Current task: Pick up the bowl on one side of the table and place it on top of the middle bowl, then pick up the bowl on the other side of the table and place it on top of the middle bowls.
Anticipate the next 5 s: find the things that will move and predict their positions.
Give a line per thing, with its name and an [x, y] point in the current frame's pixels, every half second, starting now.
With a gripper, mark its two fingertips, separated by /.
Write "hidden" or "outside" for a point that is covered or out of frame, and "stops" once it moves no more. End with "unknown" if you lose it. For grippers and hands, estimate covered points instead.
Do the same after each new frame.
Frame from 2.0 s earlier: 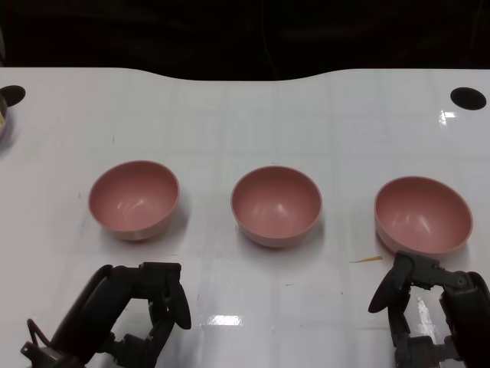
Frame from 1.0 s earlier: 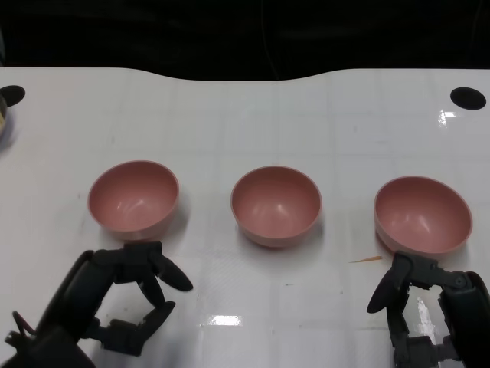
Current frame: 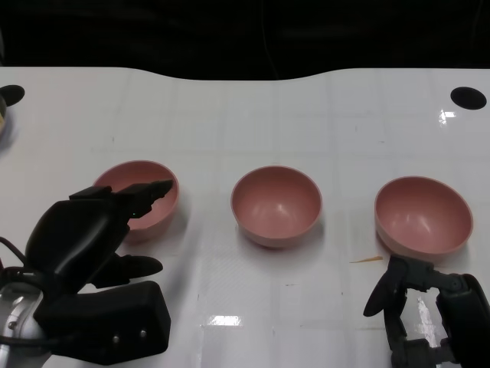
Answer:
pink bowl: [134, 200] [134, 200] [135, 200] [139, 195] [161, 171] [182, 147] [216, 161] [253, 185] [276, 200] [275, 202] [275, 196]
left gripper: [162, 267]/[172, 182] [161, 261]/[169, 193] [160, 255]/[166, 204] [163, 246]/[167, 208] [180, 224]/[188, 189] [197, 202]/[209, 169] [224, 214]/[240, 180] [253, 235]/[275, 200] [275, 253]/[307, 189] [270, 272]/[304, 184] [260, 302]/[296, 213]
right gripper: [388, 304]/[365, 315] [388, 305]/[364, 316] [387, 305]/[364, 317] [387, 306]/[363, 317] [386, 307]/[362, 318] [385, 307]/[361, 318] [383, 308]/[359, 319] [381, 310]/[357, 320] stops

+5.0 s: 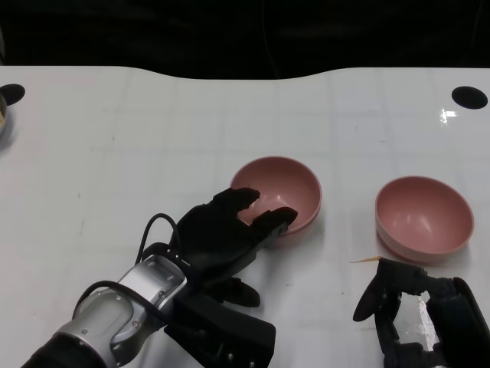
pink bowl: [423, 219] [423, 219] [423, 219] [423, 219] [423, 219] [423, 219] [423, 219] [424, 216] [420, 201] [408, 171] [354, 136]
left gripper: [260, 302]/[296, 213] [275, 283]/[305, 186] [247, 256]/[266, 170] [204, 264]/[219, 232] [162, 295]/[182, 302] [161, 298]/[180, 314] [165, 298]/[183, 313] [168, 300]/[187, 316] [173, 303]/[192, 319] [176, 305]/[195, 321] [176, 307]/[195, 323]
right gripper: [379, 309]/[354, 320] [379, 309]/[354, 319] [379, 308]/[354, 319] [380, 302]/[354, 303] [381, 290]/[353, 264] [393, 281]/[392, 195] [409, 283]/[400, 196] [404, 272]/[390, 210] [399, 248]/[385, 216] [387, 225]/[378, 205] [335, 193]/[327, 176]

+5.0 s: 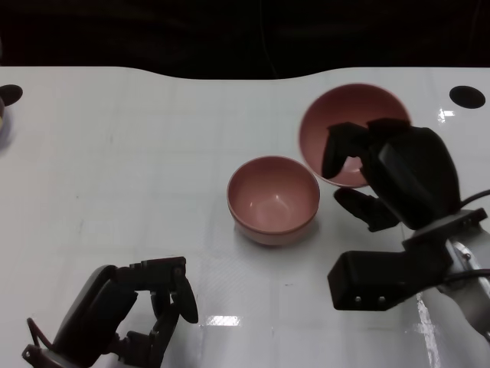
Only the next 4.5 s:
pink bowl: [354, 136] [298, 144] [290, 162] [282, 180] [276, 189] stops
left gripper: [176, 307]/[195, 323] [178, 309]/[197, 325] [181, 310]/[201, 326] [183, 310]/[203, 328] [185, 311]/[205, 329] [186, 312]/[206, 330] [187, 313]/[206, 331] [186, 314]/[205, 331] [173, 308]/[192, 324] [169, 303]/[188, 318]
right gripper: [335, 193]/[327, 176] [284, 202]/[273, 182] [281, 217]/[269, 198] [271, 225]/[252, 195] [276, 233]/[252, 173] [285, 249]/[258, 169] [315, 288]/[286, 192] [342, 311]/[320, 237] [381, 307]/[352, 315] [389, 308]/[366, 321]

